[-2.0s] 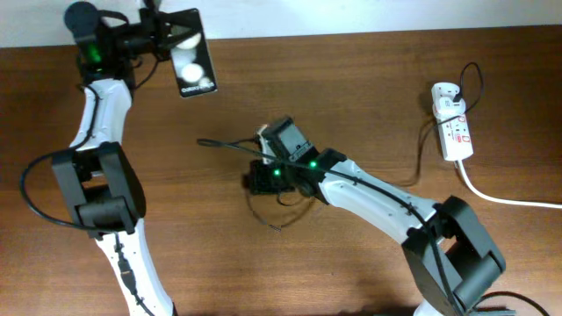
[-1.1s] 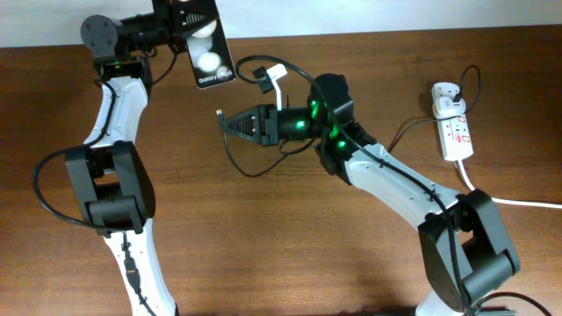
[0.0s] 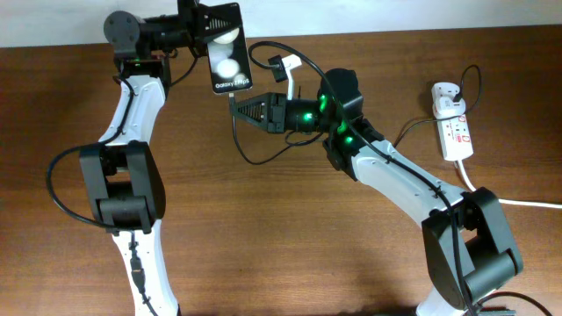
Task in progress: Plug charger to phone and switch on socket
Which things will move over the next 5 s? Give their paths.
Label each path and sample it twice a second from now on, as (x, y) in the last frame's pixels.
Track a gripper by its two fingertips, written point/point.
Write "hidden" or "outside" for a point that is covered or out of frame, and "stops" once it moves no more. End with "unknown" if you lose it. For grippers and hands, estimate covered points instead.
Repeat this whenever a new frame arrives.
black Galaxy smartphone: (227, 48) (225, 49) (225, 49) (227, 51) (228, 52) (217, 51) (198, 50) (213, 70) (227, 114) (226, 150) (226, 153)
black charger cable: (348, 143) (348, 143) (348, 143) (348, 143) (350, 143) (346, 142) (340, 142) (344, 149) (347, 157) (350, 162) (350, 162)
robot's left gripper: (241, 24)/(241, 23) (239, 26)/(239, 25) (240, 26)/(240, 25) (243, 28)/(243, 27) (245, 28)/(244, 27) (237, 31)/(237, 31) (210, 27)/(210, 27) (218, 34)/(218, 33) (234, 112)/(235, 111) (231, 136)/(233, 135) (214, 145)/(244, 132)
robot's right gripper: (233, 108)/(233, 108) (233, 107)/(233, 107) (234, 108)/(234, 108) (233, 109)/(233, 109) (238, 108)/(238, 108) (241, 86)/(254, 95) (316, 94)/(347, 108) (326, 73)/(364, 82) (327, 79)/(365, 88) (327, 84)/(366, 92) (327, 84)/(366, 92)

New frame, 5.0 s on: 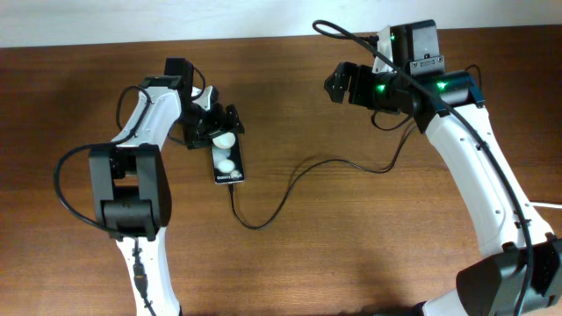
robot's left gripper: (214, 145)/(244, 132) (180, 142)/(218, 138) (172, 82)/(219, 91) stops
robot's right gripper: (327, 84)/(366, 92) (328, 84)/(366, 93) (328, 86)/(366, 94) (460, 93)/(491, 115) (462, 100)/(489, 115) (437, 100)/(461, 112) (438, 104)/(465, 116) (436, 102)/(461, 116) (434, 101)/(460, 115) (433, 101)/(458, 116) (438, 98)/(462, 113)

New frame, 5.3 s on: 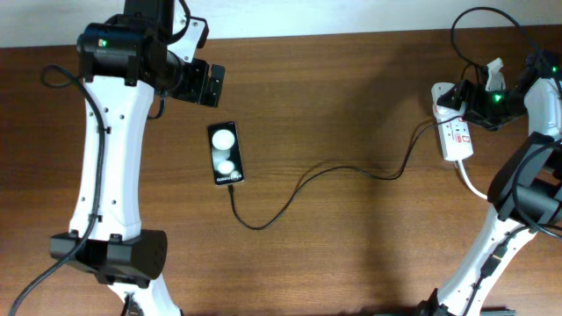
robot's left gripper: (172, 82)/(219, 91) (172, 82)/(219, 91) (172, 82)/(219, 91) (172, 82)/(219, 91) (172, 82)/(219, 91) (172, 82)/(219, 91) (172, 82)/(219, 91) (160, 86)/(211, 96) (132, 164)/(186, 168) (135, 198)/(185, 198) (131, 206)/(178, 199)
robot's right gripper: (438, 101)/(462, 116) (436, 100)/(460, 115) (436, 100)/(460, 115) (432, 103)/(456, 119) (482, 98)/(514, 119) (505, 102)/(548, 125) stops

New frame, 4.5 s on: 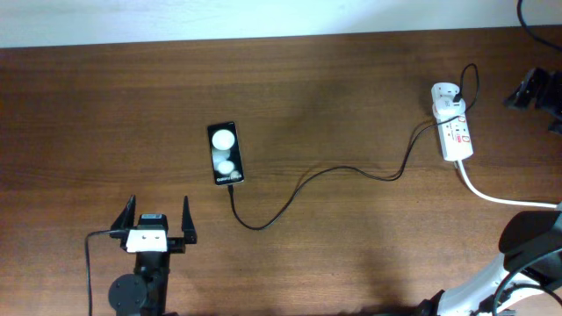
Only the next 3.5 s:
robot's right gripper: (506, 102)/(549, 125) (506, 102)/(549, 125) (506, 102)/(549, 125) (509, 96)/(553, 119) (454, 64)/(507, 63) (427, 155)/(482, 150) (404, 183)/(454, 178) (405, 188)/(452, 188)

